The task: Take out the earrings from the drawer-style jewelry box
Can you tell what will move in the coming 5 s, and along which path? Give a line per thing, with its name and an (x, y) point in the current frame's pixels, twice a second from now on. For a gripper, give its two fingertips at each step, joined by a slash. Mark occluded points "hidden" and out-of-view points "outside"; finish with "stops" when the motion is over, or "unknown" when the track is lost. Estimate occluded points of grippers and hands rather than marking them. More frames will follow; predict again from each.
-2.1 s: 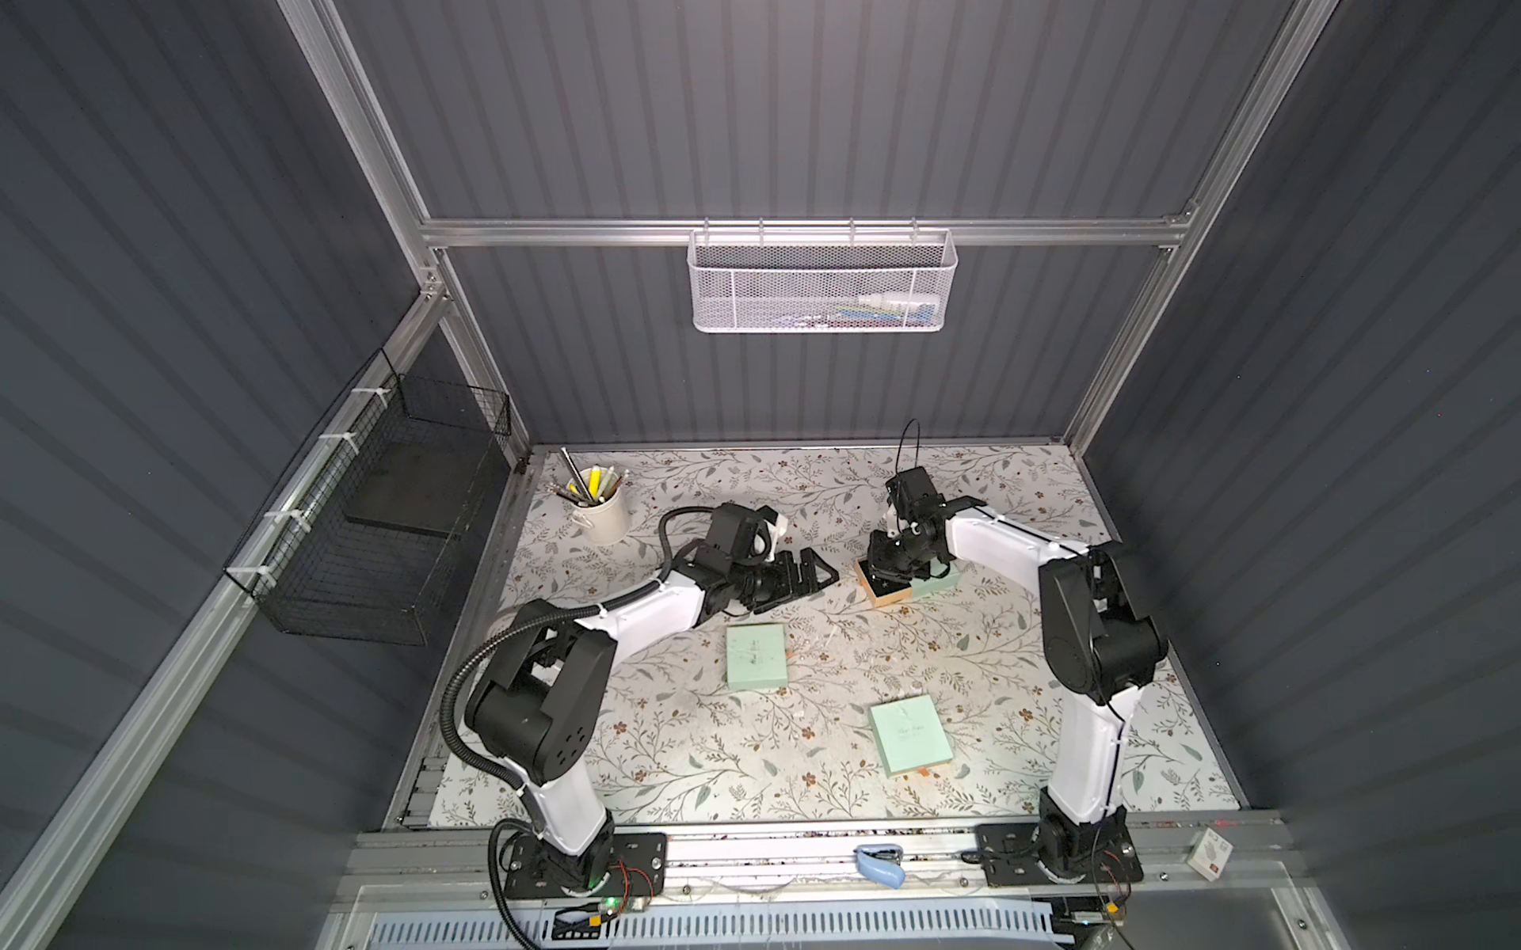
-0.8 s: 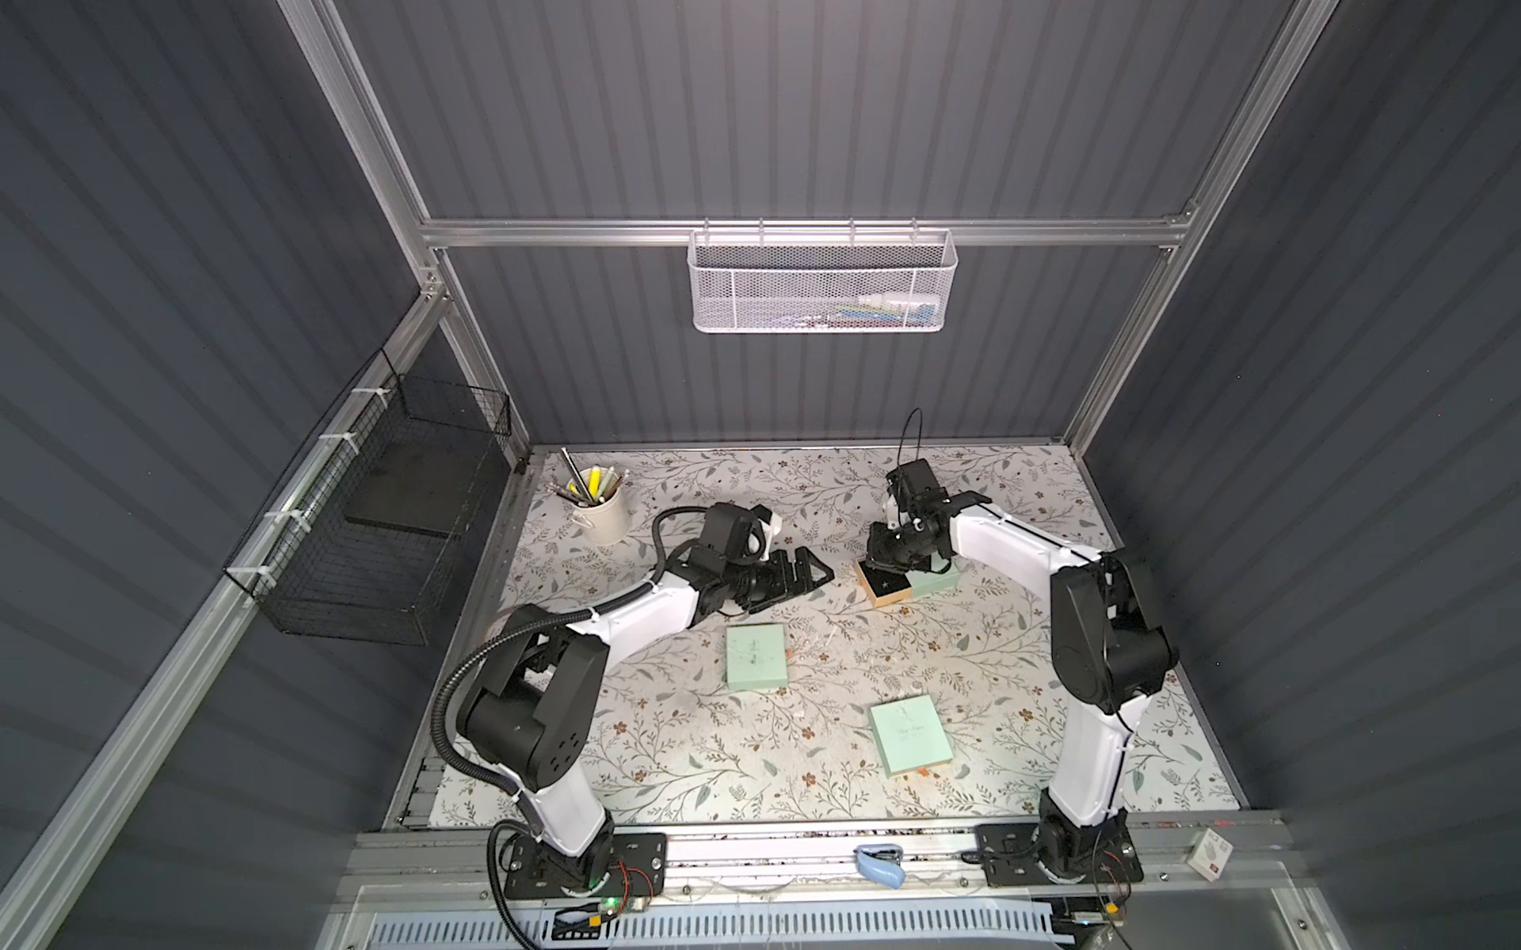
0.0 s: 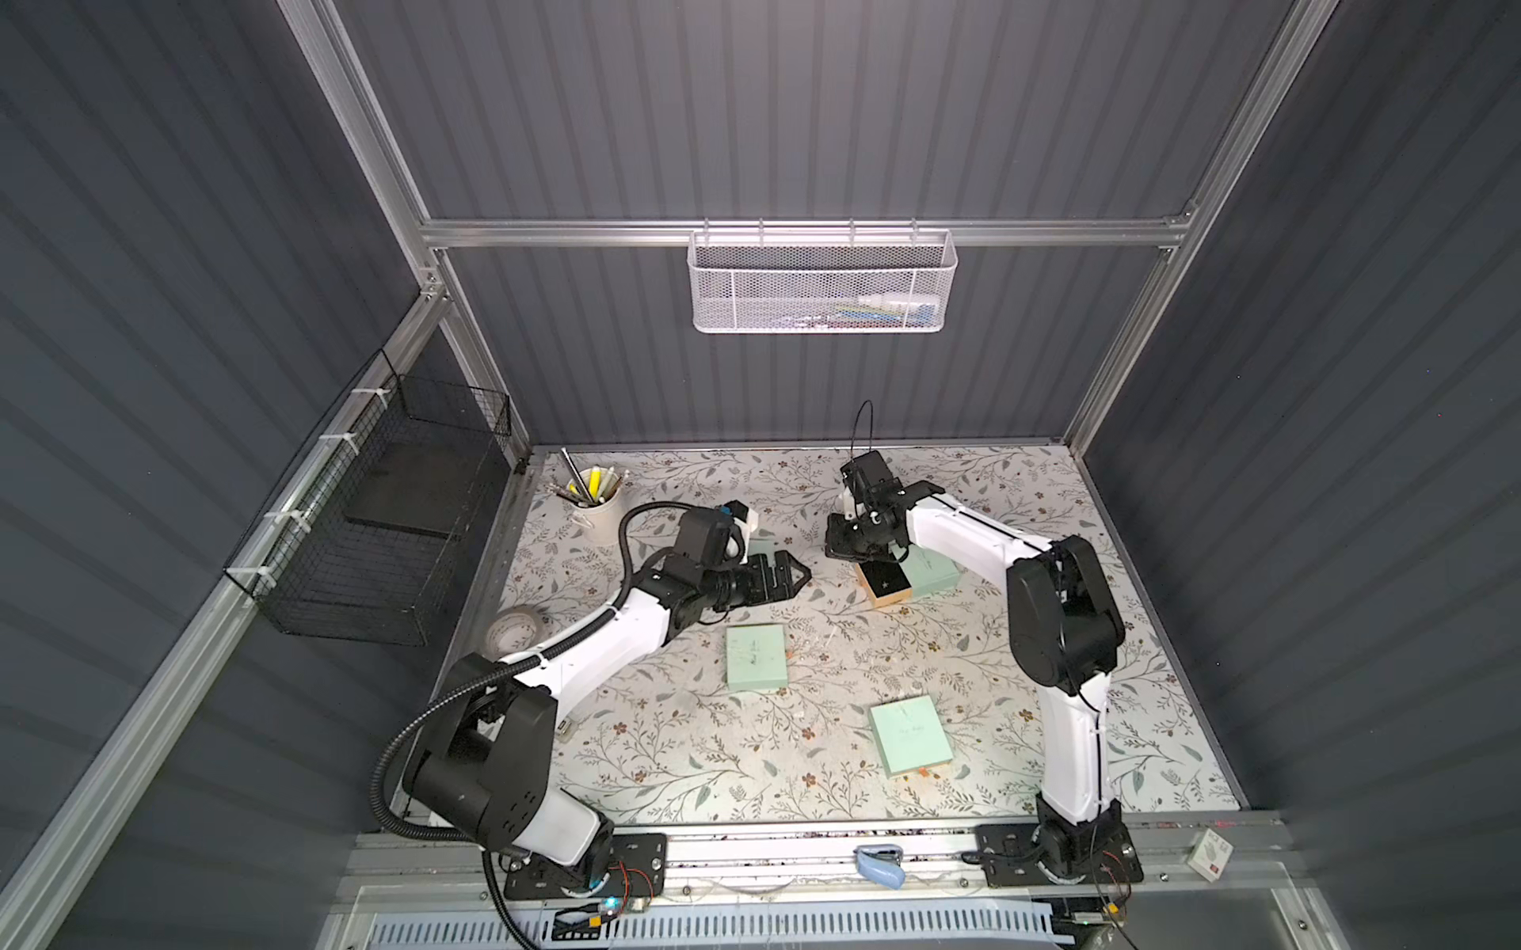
robot's left gripper: (762, 584)/(808, 574) (761, 586)/(807, 575) (761, 587)/(807, 577) (761, 588)/(807, 577) (761, 588)/(807, 577) (761, 588)/(807, 577) (791, 585)/(833, 575) (858, 573)/(887, 572) (876, 570)/(899, 570) (879, 583)/(902, 582) (883, 586)/(903, 585)
robot's right gripper: (829, 551)/(831, 551) (825, 552)/(826, 552) (826, 553)/(829, 554) (825, 554)/(830, 555) (823, 557)/(831, 559) (817, 542)/(827, 543) (895, 535)/(911, 541) (919, 574)/(945, 592) (920, 560)/(942, 581) (916, 547)/(936, 569) (919, 542)/(938, 562)

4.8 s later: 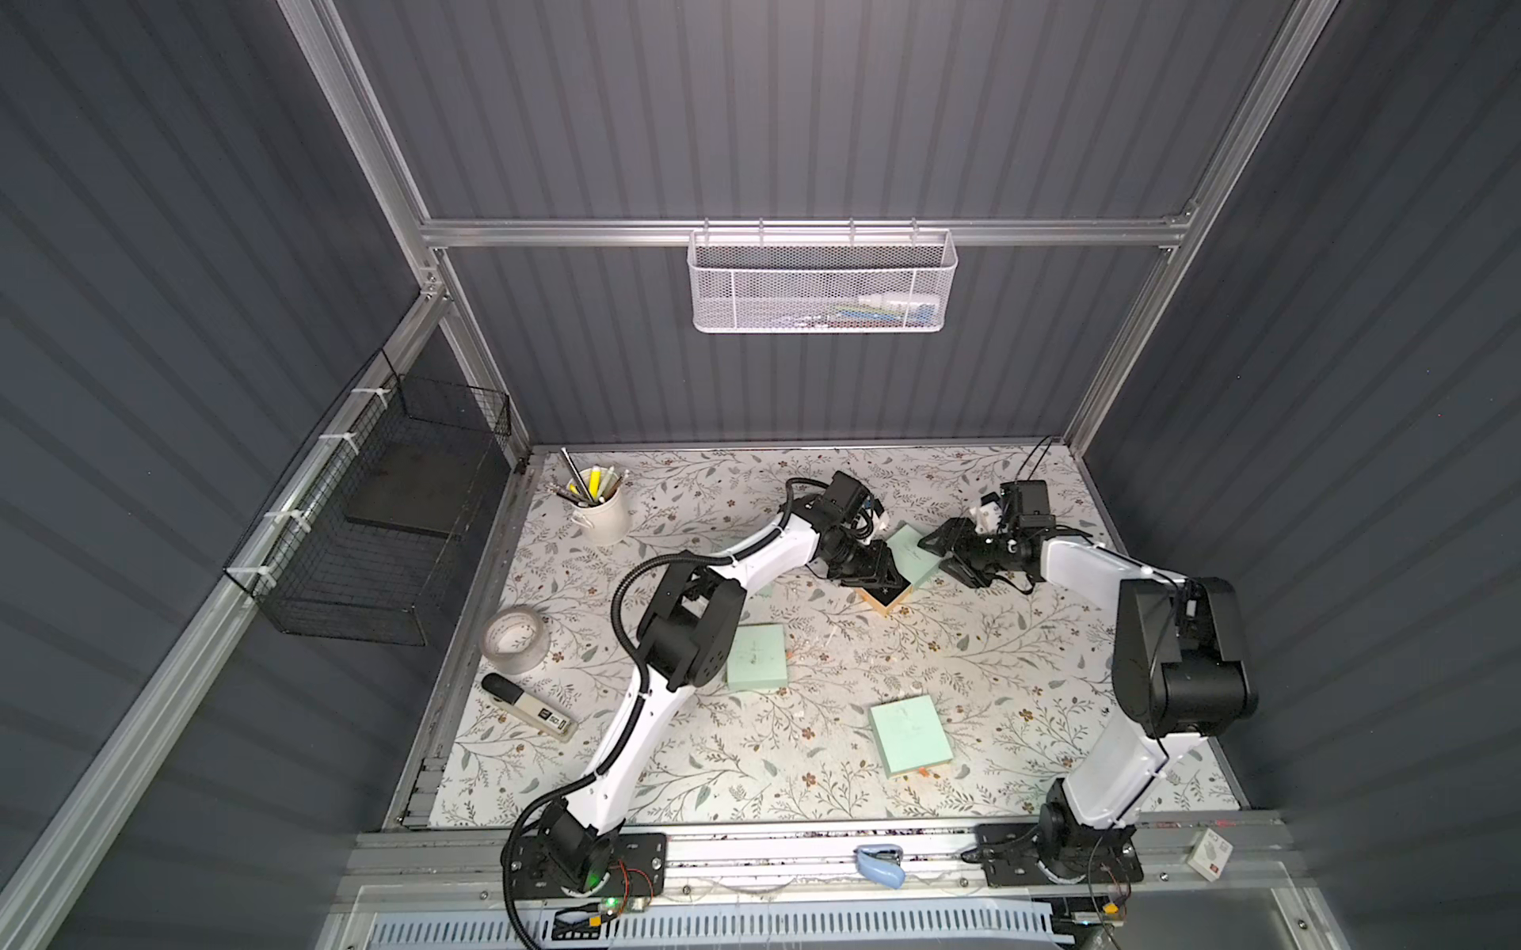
robot's left gripper: (882, 585)/(902, 584) (884, 587)/(903, 587) (891, 590)/(909, 589) (898, 594)/(913, 592) (899, 595)/(914, 593) (901, 595)/(912, 593) (902, 594)/(907, 593) (902, 595)/(903, 595) (903, 597)/(904, 597) (900, 585)/(901, 585) (849, 567)/(851, 567)
robot's right gripper: (919, 544)/(939, 565) (914, 545)/(933, 566) (910, 548)/(929, 569) (909, 546)/(927, 567) (905, 565)/(923, 586) (898, 563)/(914, 584) (899, 563)/(914, 584) (899, 565)/(915, 587) (899, 563)/(915, 585) (903, 549)/(919, 572) (907, 556)/(931, 586)

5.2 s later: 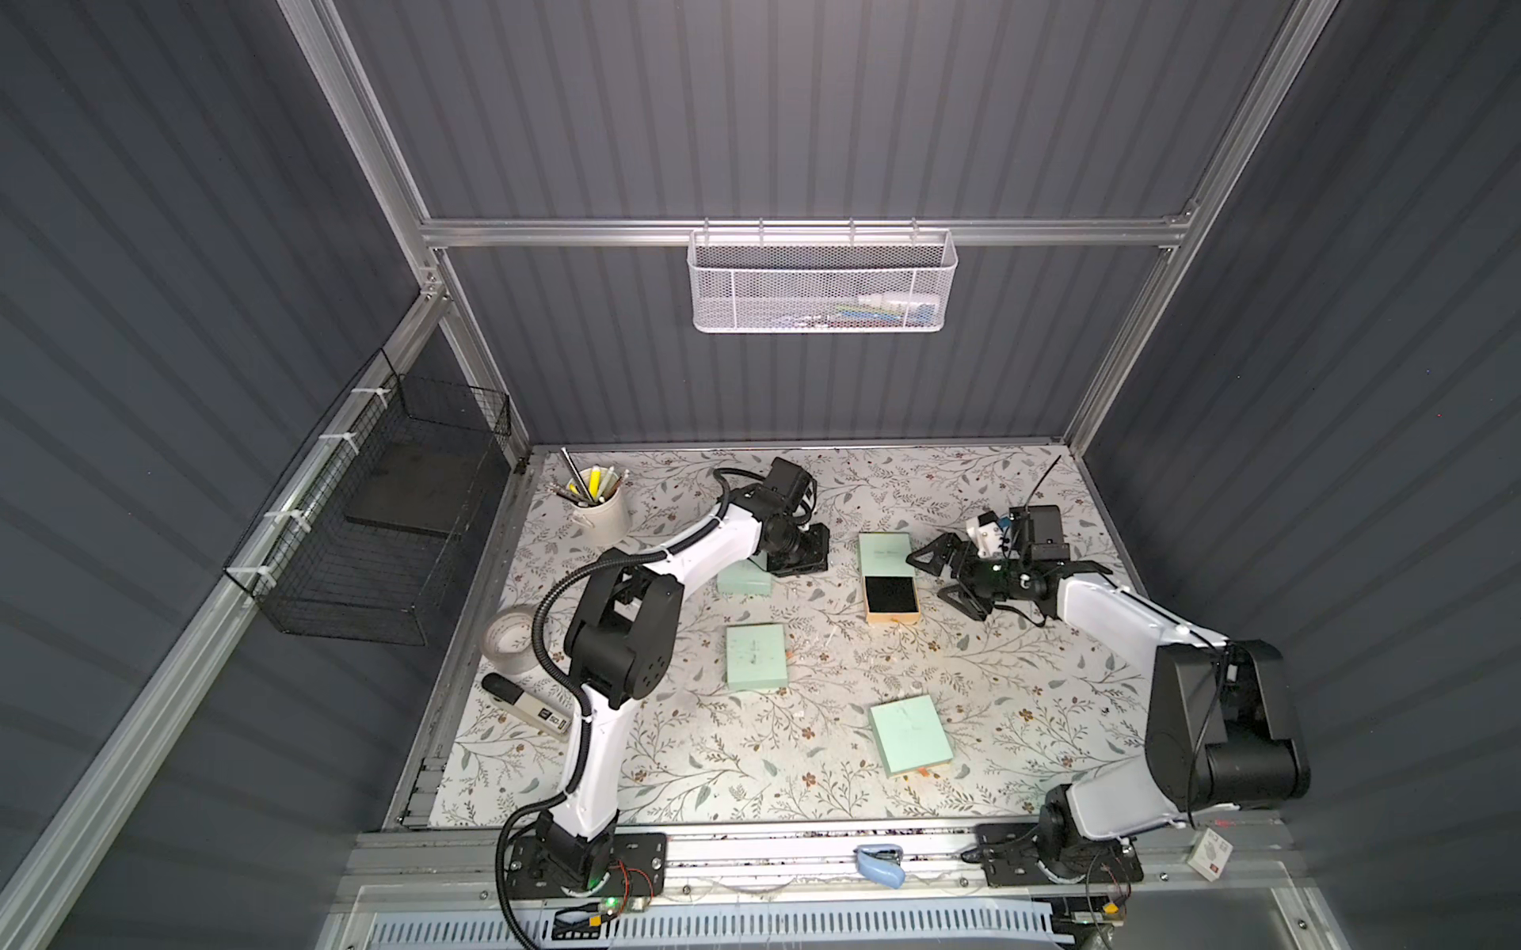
robot's left gripper: (827, 568)/(828, 568) (826, 585)/(827, 585) (834, 580)/(835, 580) (834, 580)/(837, 579) (833, 580)/(840, 579) (842, 567)/(852, 565) (874, 624)/(877, 624) (878, 632)/(880, 632) (880, 623)/(882, 623) (880, 622)/(883, 622) (883, 610)/(886, 609)
robot's right gripper: (908, 560)/(937, 593) (908, 578)/(938, 612) (907, 584)/(937, 619) (908, 585)/(938, 620) (907, 588)/(938, 621) (895, 549)/(932, 572) (872, 515)/(910, 539) (859, 511)/(894, 535) (867, 503)/(901, 527) (862, 498)/(893, 523) (862, 510)/(893, 535)

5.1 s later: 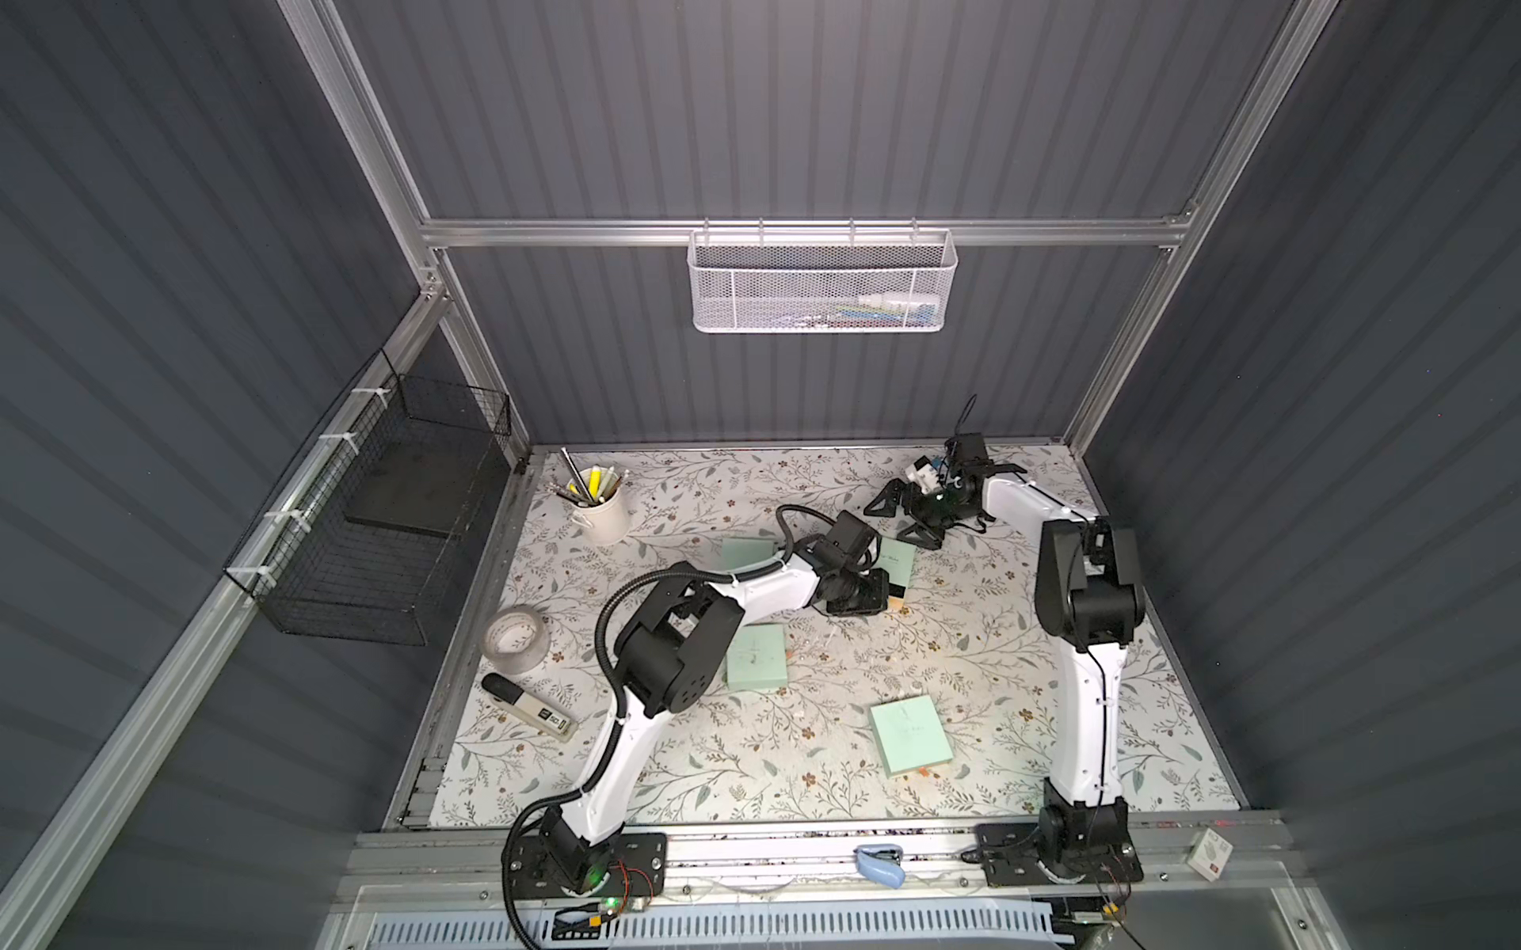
robot's left gripper: (884, 606)/(887, 605) (885, 596)/(888, 595) (859, 574)/(863, 573) (852, 565)/(859, 564) (852, 538)/(859, 536) (861, 556)/(864, 556) (857, 567)/(859, 567) (854, 570)/(856, 570) (850, 567)/(856, 566) (840, 562)/(846, 561) (858, 605)/(867, 605)
robot's right gripper: (863, 512)/(894, 538) (881, 518)/(911, 546) (888, 538)/(918, 569) (894, 537)/(925, 570) (890, 523)/(919, 557) (886, 523)/(914, 558) (879, 527)/(907, 559) (875, 532)/(904, 565) (876, 532)/(906, 566) (882, 525)/(912, 560) (906, 524)/(937, 556)

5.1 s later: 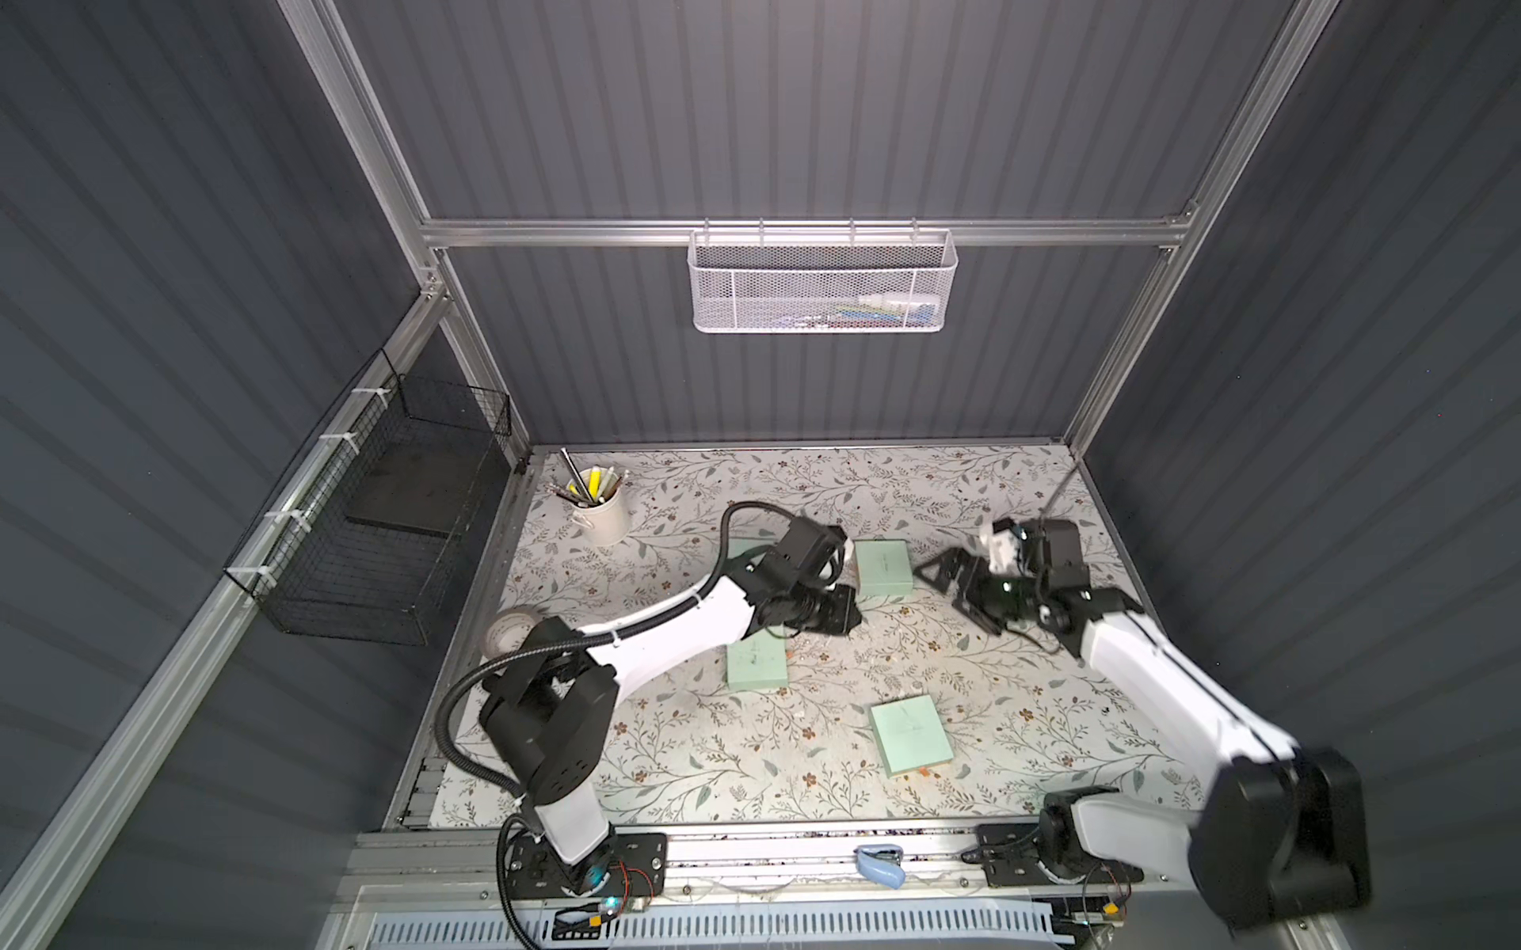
mint green drawer-style jewelry box: (910, 734) (910, 734) (910, 734) (921, 731) (932, 729) (952, 716) (954, 715) (955, 715) (955, 711) (953, 689) (949, 662)
robot's left gripper: (853, 620)/(863, 621) (829, 705)/(838, 708) (851, 726)/(861, 730) (860, 733)/(870, 736) (891, 711)/(900, 714) (921, 683)/(931, 685) (882, 687)/(893, 690) (889, 725)/(899, 728) (913, 715)/(923, 718) (918, 674)/(928, 675) (909, 650)/(920, 650)
robot's right gripper: (914, 570)/(950, 601) (907, 652)/(950, 678) (905, 684)/(949, 715) (907, 697)/(947, 731) (921, 700)/(960, 740) (953, 688)/(994, 735) (959, 656)/(1001, 698) (948, 663)/(987, 701) (944, 663)/(981, 703) (947, 651)/(983, 692) (945, 620)/(975, 662)

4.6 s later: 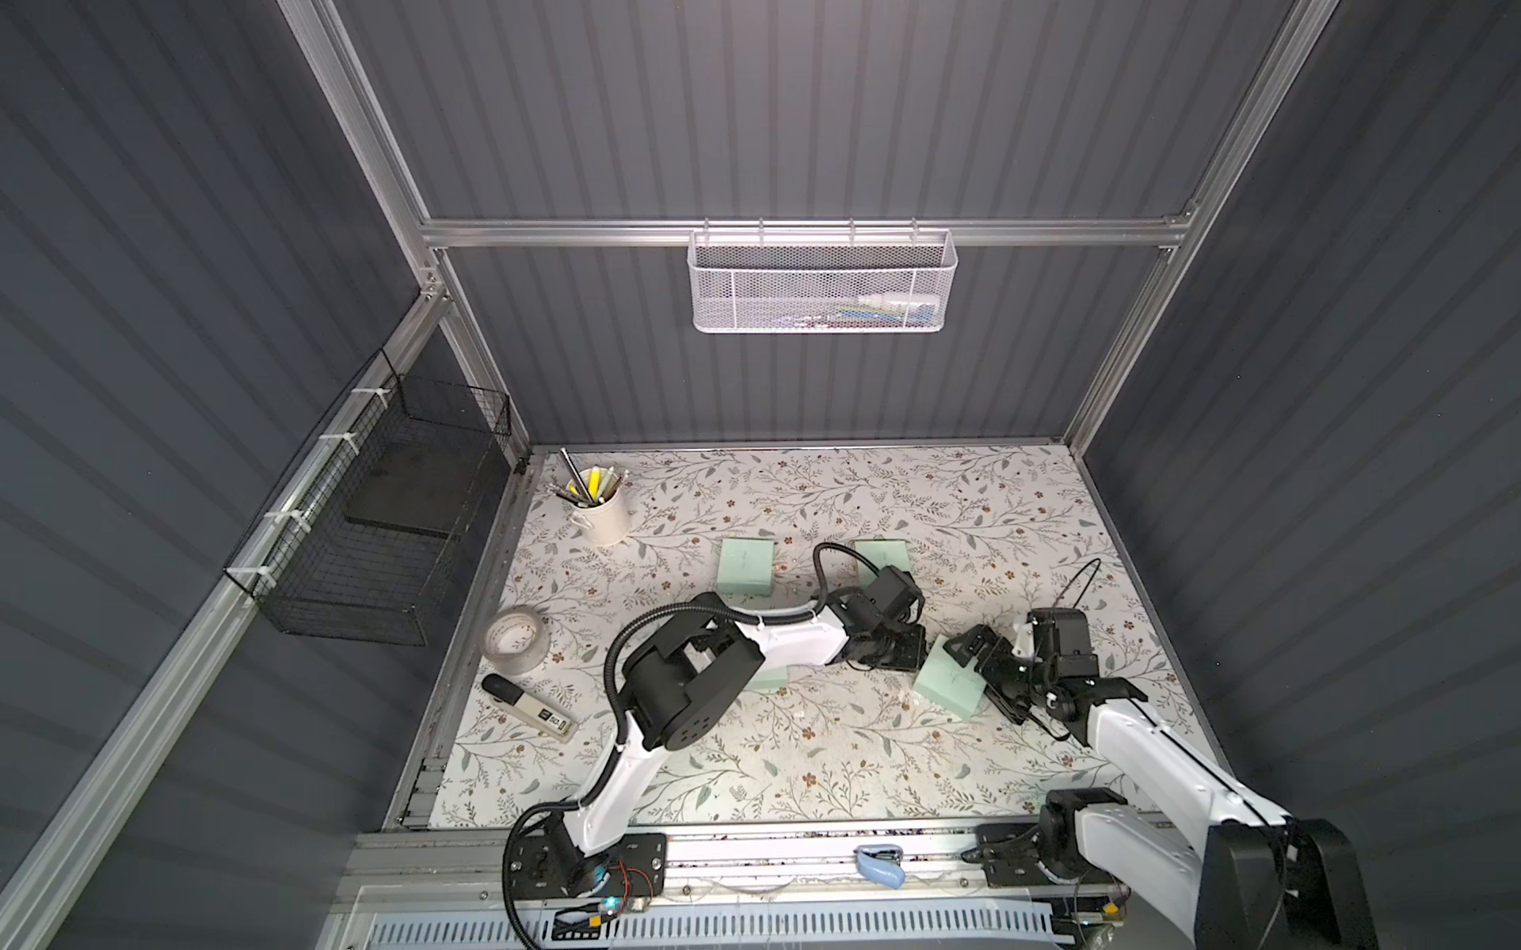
robot's left gripper: (918, 661)/(929, 662) (907, 652)/(918, 652) (896, 652)/(911, 652) (908, 659)/(921, 657) (907, 661)/(919, 658) (906, 665)/(916, 663) (912, 662)/(922, 660) (914, 663)/(916, 662) (893, 660)/(895, 659) (878, 662)/(879, 662) (876, 667)/(877, 667)
robot's right gripper: (946, 646)/(982, 687) (942, 616)/(972, 657) (960, 600)/(992, 638) (932, 613)/(965, 645) (924, 618)/(956, 652) (922, 618)/(953, 653) (918, 617)/(950, 651) (918, 615)/(949, 650) (924, 613)/(955, 651) stops

